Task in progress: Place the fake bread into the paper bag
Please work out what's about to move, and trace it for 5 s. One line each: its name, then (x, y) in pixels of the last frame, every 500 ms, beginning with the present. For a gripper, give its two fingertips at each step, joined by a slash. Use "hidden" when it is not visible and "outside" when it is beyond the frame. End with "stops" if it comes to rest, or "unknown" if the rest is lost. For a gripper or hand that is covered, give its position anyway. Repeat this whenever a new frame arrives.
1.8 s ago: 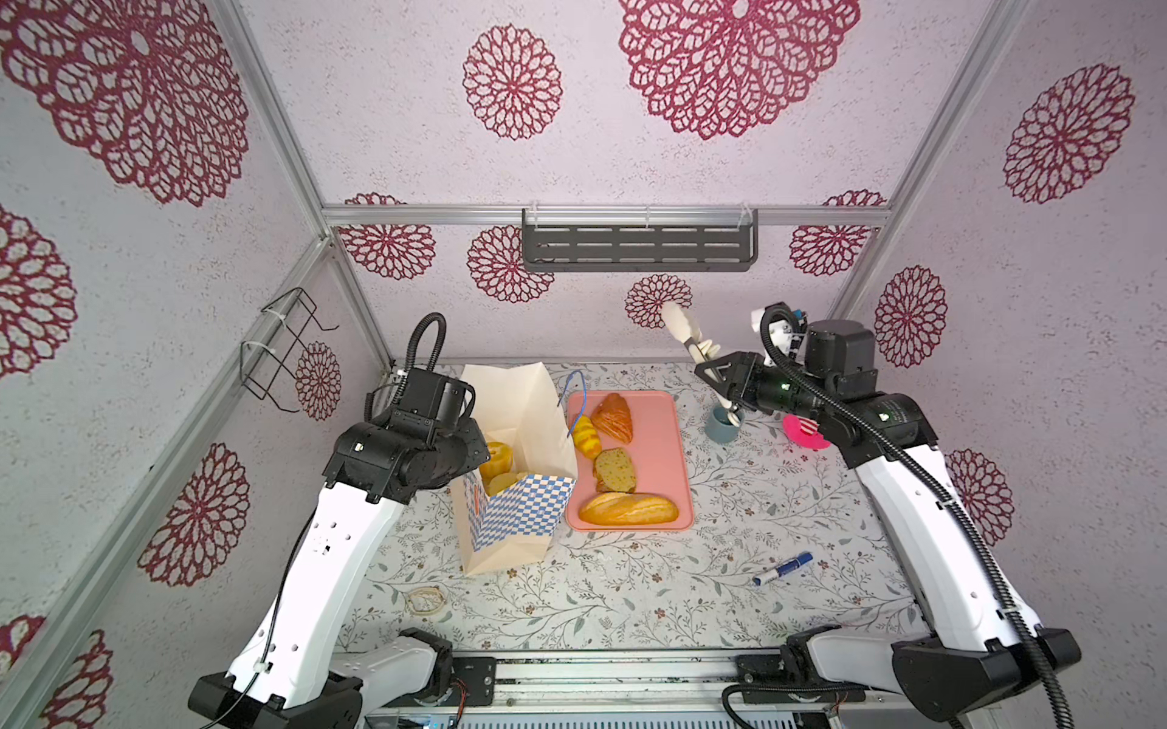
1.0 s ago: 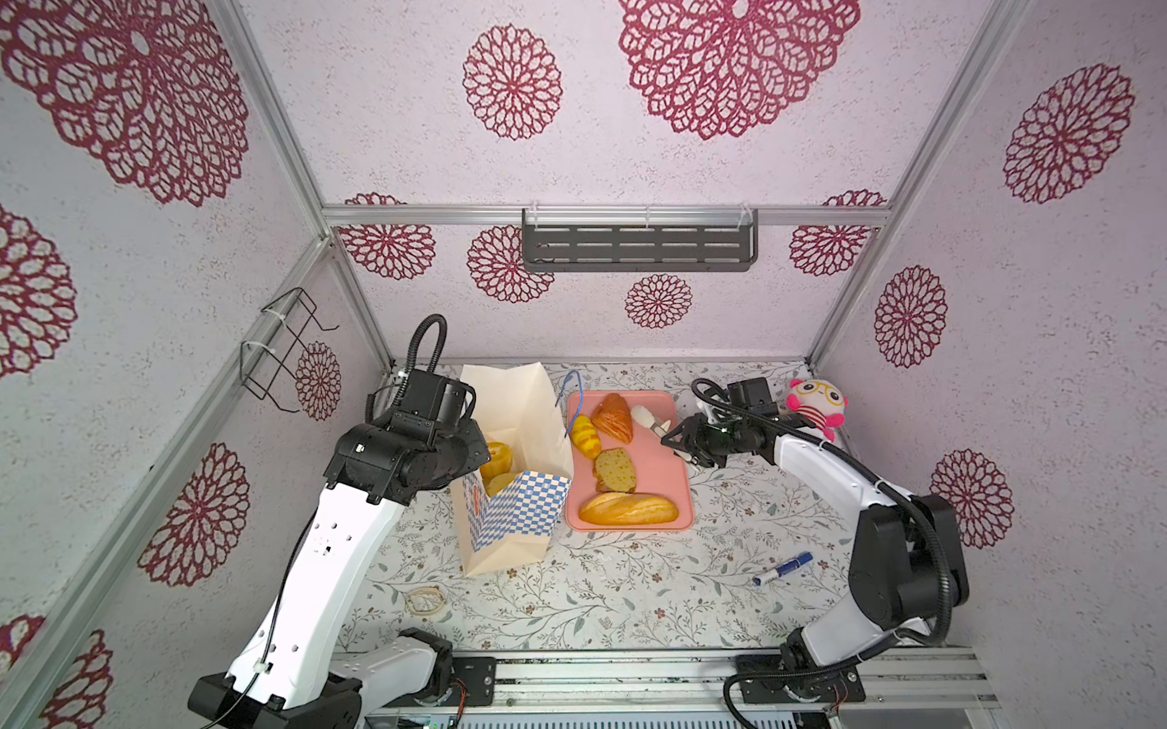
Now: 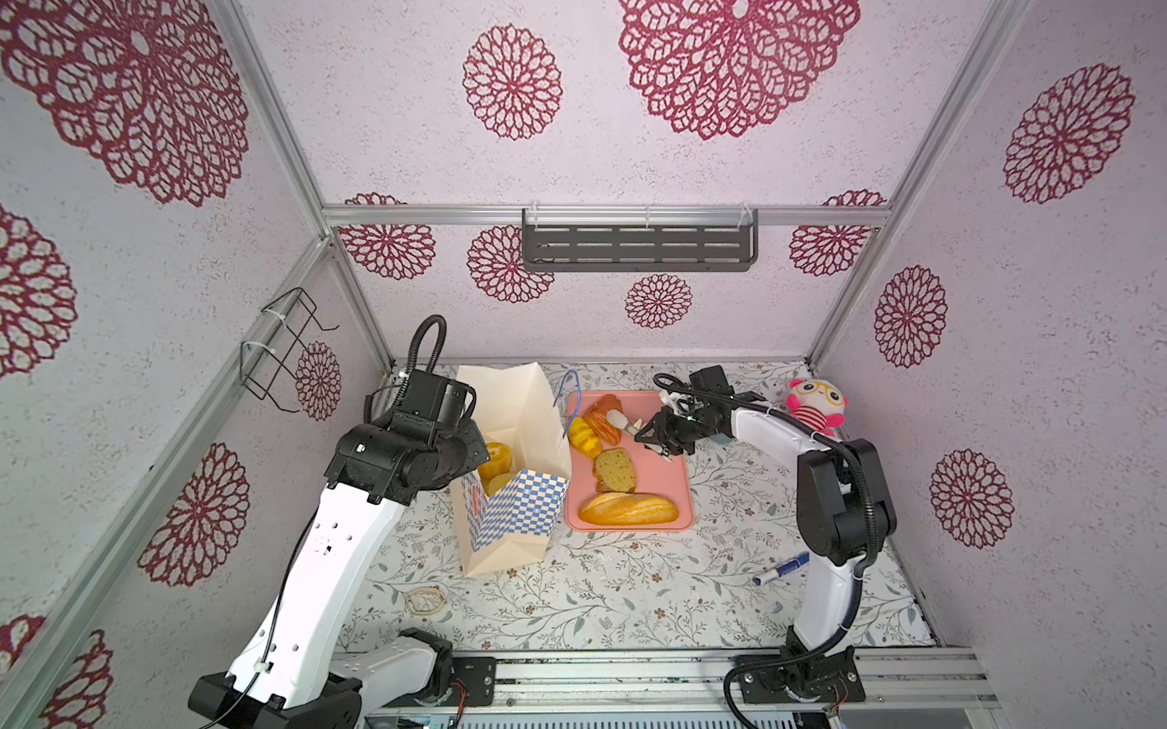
orange triangular pastry: (604, 417) (608, 403) (598, 365) (543, 344) (510, 380) (501, 435) (497, 473) stops
white-tipped tongs: (644, 432) (648, 422) (645, 397) (609, 392) (583, 425) (576, 448) (593, 425) (626, 407) (641, 451) (631, 453) (619, 447)
robot's right gripper: (636, 438)/(645, 444) (637, 438)/(645, 444) (653, 410)/(660, 414) (607, 393)/(612, 393) (581, 457)/(588, 456) (576, 461)/(587, 460) (578, 445)/(589, 443) (670, 389)/(680, 392) (652, 463)/(662, 468) (618, 457)/(632, 461) (615, 455)/(630, 458)

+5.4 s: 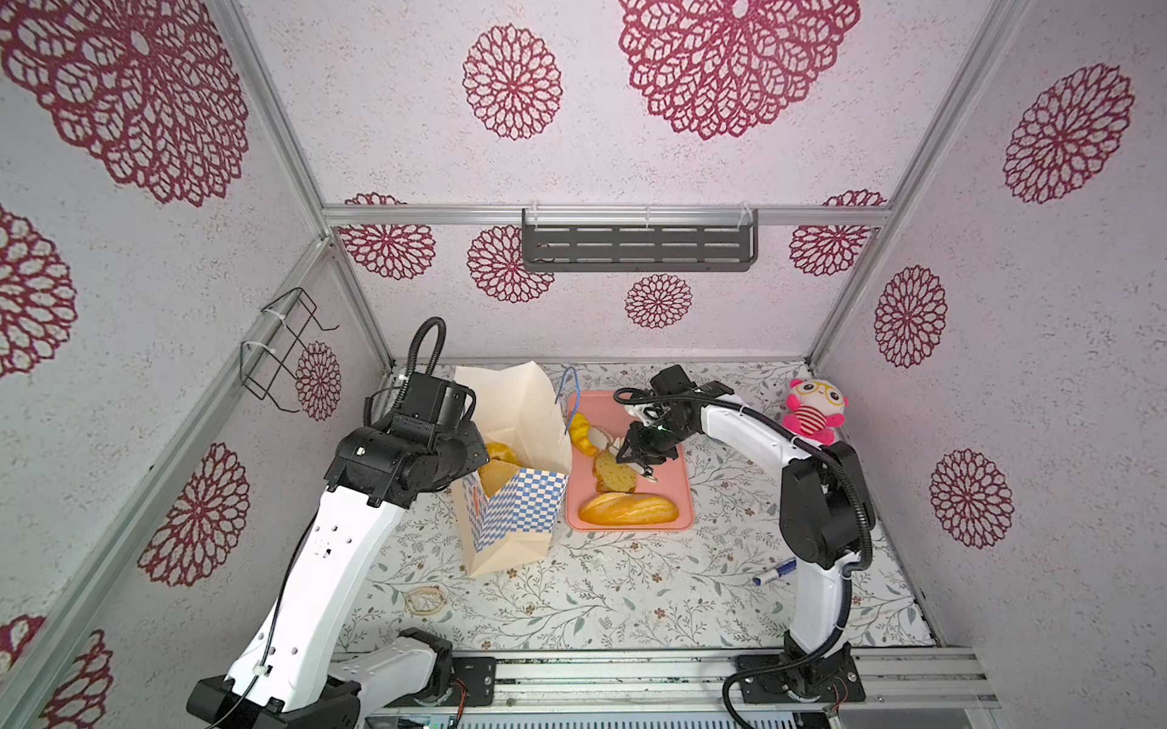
yellow croissant: (582, 434) (583, 432) (585, 432) (585, 432) (585, 432) (585, 432) (583, 429) (587, 400) (590, 336) (520, 302) (480, 357)
white-tipped tongs: (622, 450) (622, 447) (634, 428) (629, 431) (624, 434) (618, 437) (618, 441) (626, 424) (637, 382) (586, 372) (547, 412)
robot's right gripper: (619, 460)/(628, 461) (620, 454)/(628, 455) (633, 437)/(641, 438) (623, 445)/(636, 447) (621, 440)/(635, 442) (617, 444)/(633, 445) (614, 451)/(623, 452) (622, 443)/(631, 443) (643, 392)/(651, 393) (587, 384)/(594, 382) (547, 425)/(555, 424)

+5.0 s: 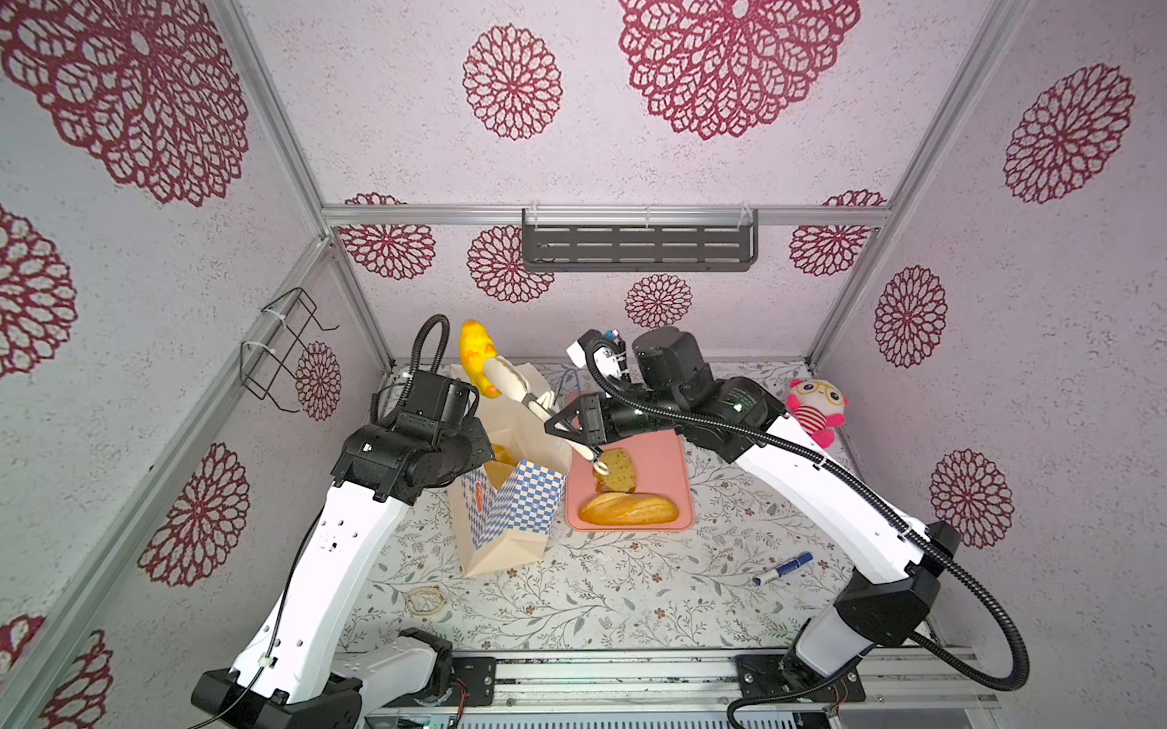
yellow croissant: (480, 357) (505, 390) (500, 417) (502, 458) (508, 438) stops
white-tipped tongs: (547, 412) (563, 437) (565, 447) (573, 438) (640, 376) (667, 378) (665, 422) (664, 465) (662, 482) stops
robot's right gripper: (547, 426)/(555, 424) (563, 449)/(572, 448) (563, 457)/(576, 456) (562, 452)/(576, 451) (601, 406)/(614, 406) (695, 380)/(705, 385) (680, 485)/(690, 492) (665, 497)/(675, 503) (662, 492)/(674, 498) (660, 497)/(672, 502) (654, 491)/(662, 495)

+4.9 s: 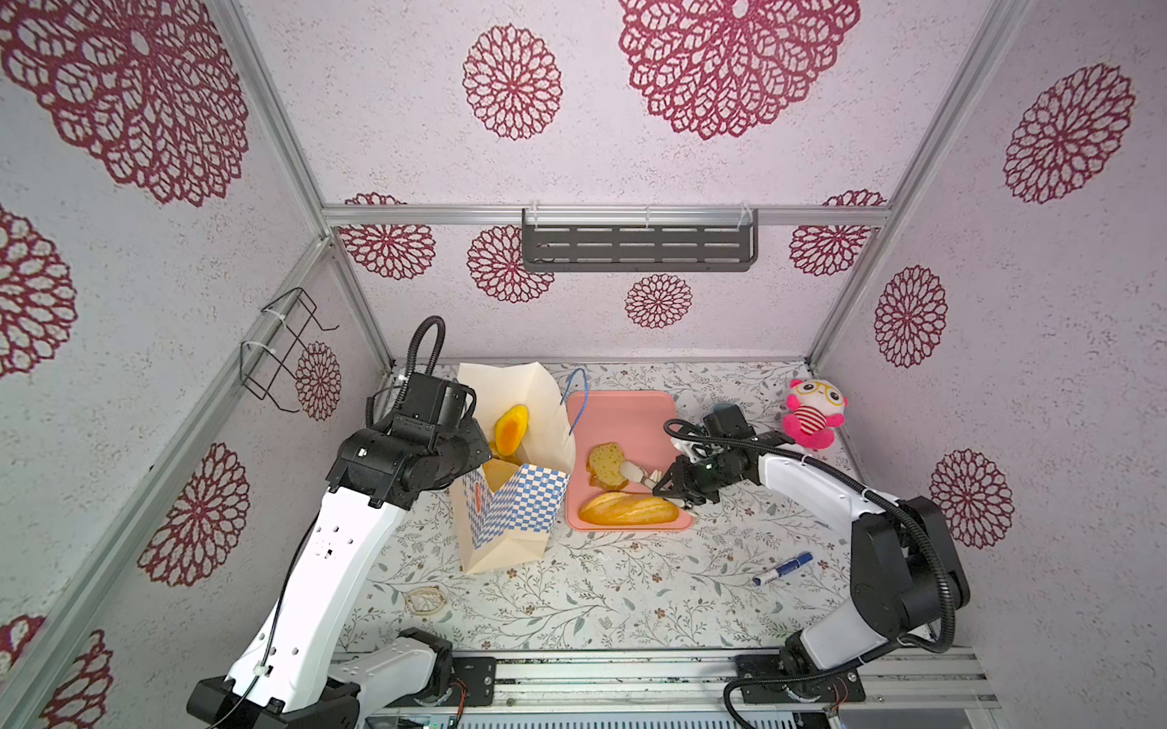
round bread slice: (607, 465) (609, 428) (621, 329) (531, 335) (511, 407) (522, 447) (523, 452) stops
white-tipped tongs: (656, 483) (660, 456) (675, 384) (608, 393) (585, 437) (590, 426) (694, 380) (703, 502) (694, 543) stops
robot's right gripper: (654, 493)/(663, 496) (655, 472)/(663, 476) (673, 394)/(681, 397) (602, 413)/(609, 413) (581, 449)/(593, 448) (585, 441)/(597, 439) (689, 388)/(699, 390) (700, 515)/(709, 522) (692, 554)/(703, 566) stops

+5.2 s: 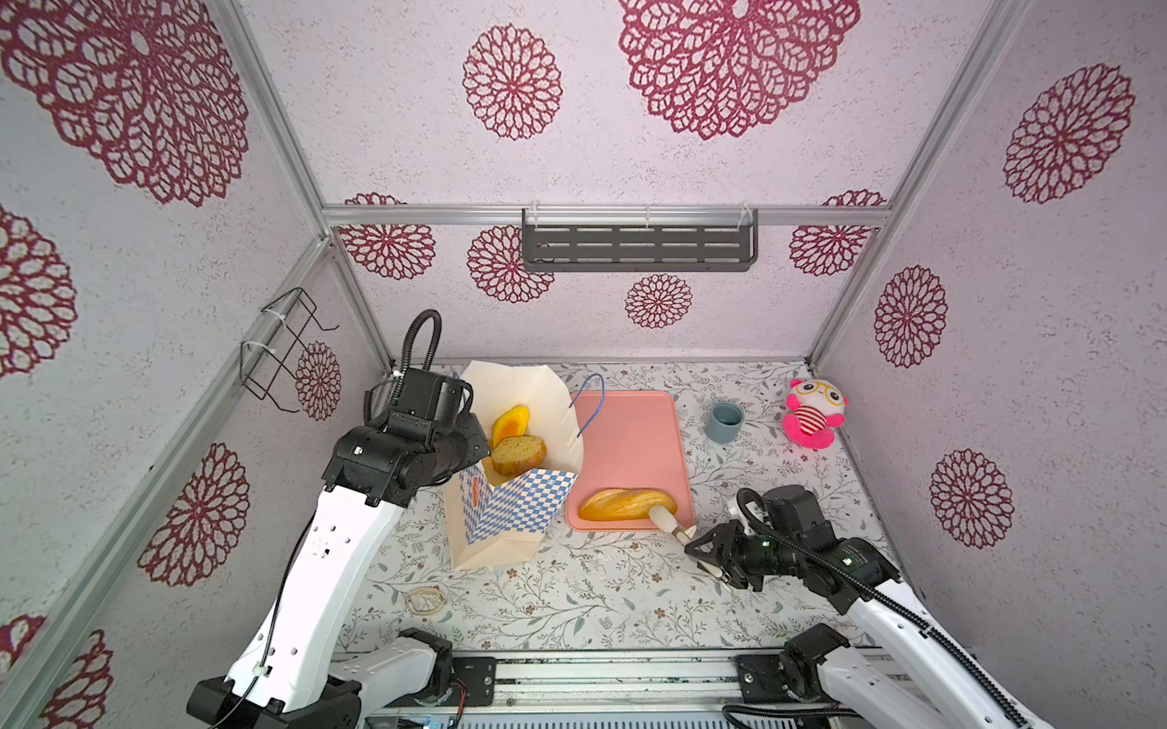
long golden baguette: (627, 505) (627, 505) (625, 505) (625, 503) (625, 502) (624, 499) (624, 484) (636, 419) (628, 341) (602, 298) (519, 386)
white-tipped tongs: (686, 539) (686, 538) (680, 530) (684, 535) (679, 527) (674, 522) (672, 503) (680, 448) (680, 386) (663, 351) (591, 413)
robot's right gripper: (686, 550)/(697, 563) (685, 547)/(697, 560) (680, 539)/(690, 552) (683, 542)/(693, 555) (677, 536)/(687, 549) (672, 531)/(680, 543) (668, 511)/(674, 520) (678, 460)/(685, 466) (690, 413)/(698, 417) (655, 352)/(661, 355) (589, 434)/(597, 434)

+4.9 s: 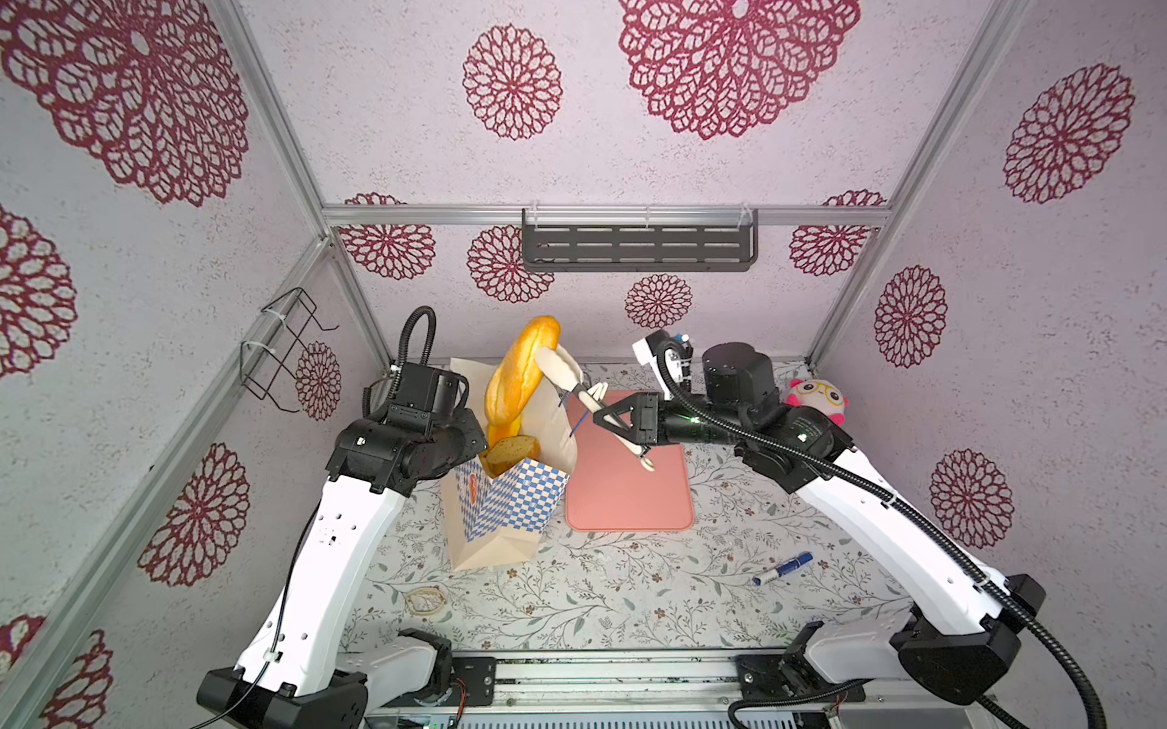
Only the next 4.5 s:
blue checkered paper bag: (505, 463) (505, 463) (503, 465) (498, 468) (491, 471) (476, 474) (469, 477) stops
orange triangular pastry: (490, 474) (489, 474) (487, 476) (481, 482) (473, 488) (463, 497) (461, 501) hidden hidden hidden
yellow croissant: (503, 428) (501, 430) (498, 432) (492, 433) (484, 435) (473, 440) stops
round bread slice: (511, 456) (511, 456) (503, 456) (498, 460) (492, 464) stops
long golden baguette: (522, 375) (511, 426) (520, 443) (518, 440) (512, 438) (494, 444) (485, 448) (447, 476) stops
white-tipped tongs: (594, 405) (578, 445) (574, 441) (666, 449) (741, 468) (741, 519) (733, 527) (728, 527) (722, 525) (714, 525)
robot's left gripper: (467, 440)/(469, 439) (465, 443)/(467, 442) (464, 445)/(466, 444) (462, 445)/(464, 444) (445, 465)/(446, 464) (431, 480)/(442, 473) (408, 491)/(445, 467) (362, 493)/(416, 452) (328, 539)/(374, 490) (365, 571)/(388, 530)
robot's right gripper: (594, 417)/(602, 418) (577, 455)/(586, 456) (573, 452)/(584, 453) (621, 407)/(630, 409) (733, 496)/(745, 501) (732, 534)/(746, 539) (725, 537)/(741, 543) (721, 537)/(743, 546) (716, 536)/(743, 548) (710, 520)/(747, 537)

